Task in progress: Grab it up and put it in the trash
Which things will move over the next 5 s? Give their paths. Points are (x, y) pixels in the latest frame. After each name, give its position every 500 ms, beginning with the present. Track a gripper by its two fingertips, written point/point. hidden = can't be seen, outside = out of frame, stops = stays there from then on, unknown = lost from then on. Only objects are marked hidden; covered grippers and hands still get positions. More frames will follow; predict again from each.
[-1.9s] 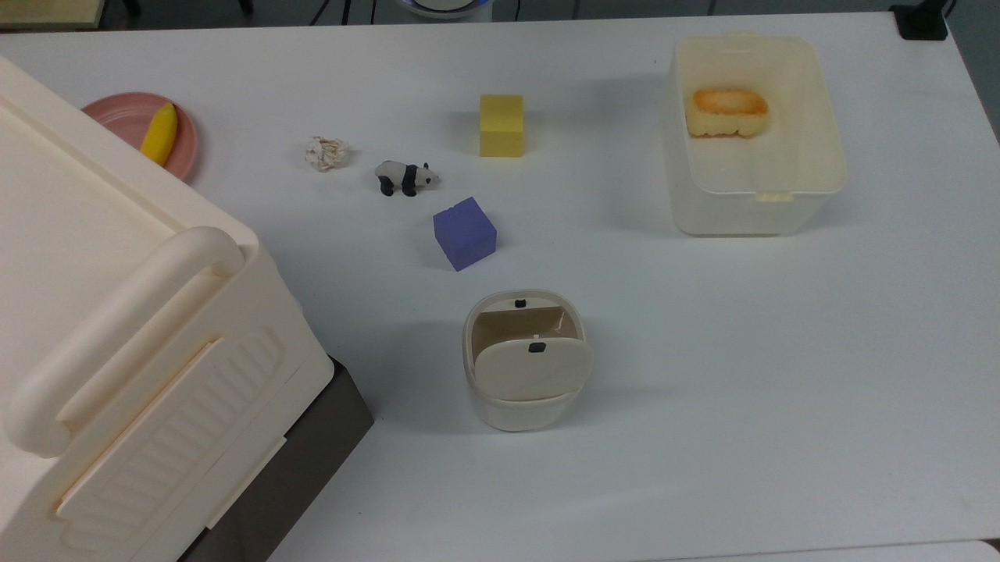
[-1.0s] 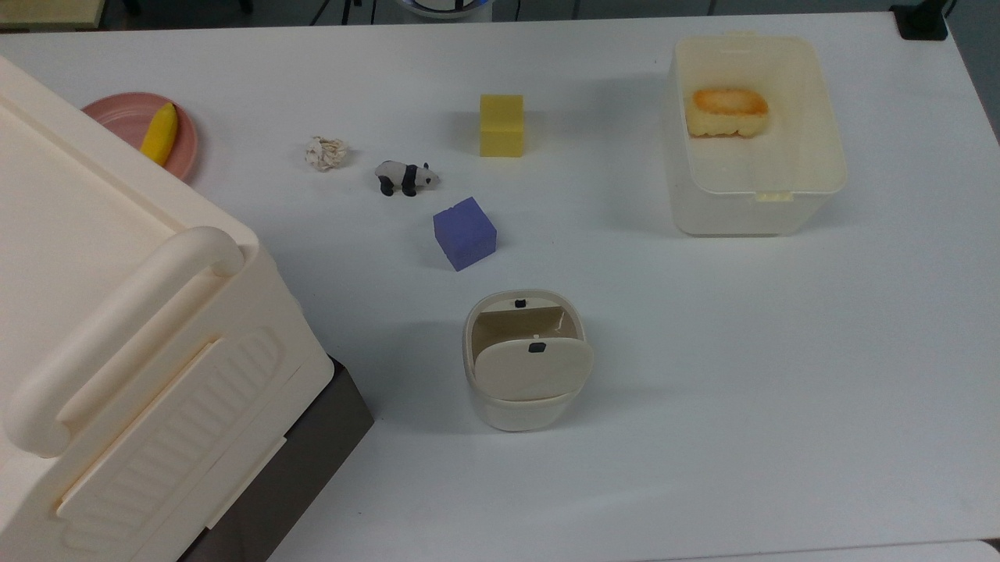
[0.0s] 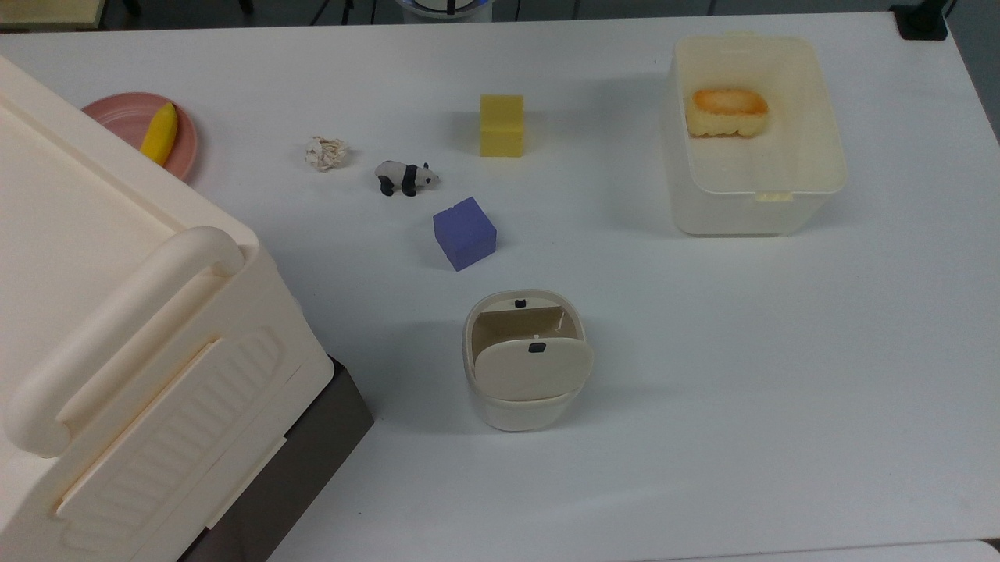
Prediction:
black two-finger gripper: (350, 5)/(450, 12) (339, 8)/(441, 15) (340, 9)/(441, 17) (342, 11)/(442, 19) (339, 22)/(435, 29) (311, 25)/(403, 34) (301, 91)/(382, 102) (305, 117)/(379, 122) (300, 126)/(371, 128) (291, 155)/(360, 154) (289, 164)/(358, 163)

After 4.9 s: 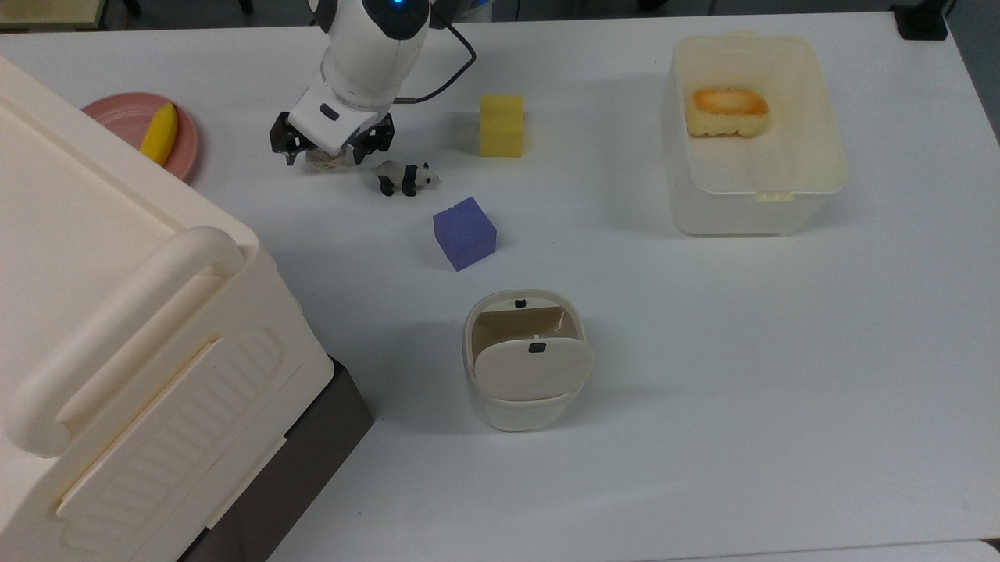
crumpled white paper ball: (327, 153) (327, 153) (327, 153) (329, 154) (336, 156) (336, 154) (327, 140) (337, 100) (376, 141) (415, 201) (459, 244)
black two-finger gripper: (289, 164)/(358, 162) (289, 163)/(359, 163) (293, 161)/(362, 167) (304, 164)/(358, 169) (322, 170)/(344, 167) (325, 170)/(340, 165) (316, 156)/(332, 150) (325, 125)/(340, 113) (364, 174)/(380, 158) (403, 235)/(419, 216) (450, 278)/(463, 257)

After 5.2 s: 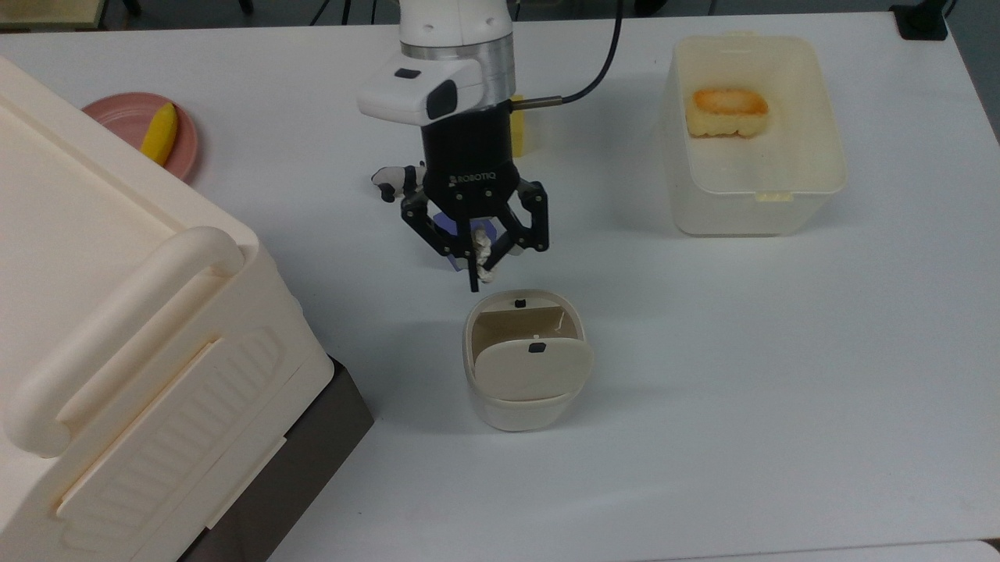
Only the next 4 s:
crumpled white paper ball: (483, 256) (528, 276) hidden hidden hidden hidden hidden hidden hidden
black two-finger gripper: (475, 290)/(487, 269) (523, 312)/(537, 291) (518, 318)/(565, 306) (466, 318)/(560, 296) (352, 265)/(472, 257) (295, 250)/(398, 251) (304, 79)/(403, 87) (405, 39)/(501, 36) (422, 34)/(517, 30)

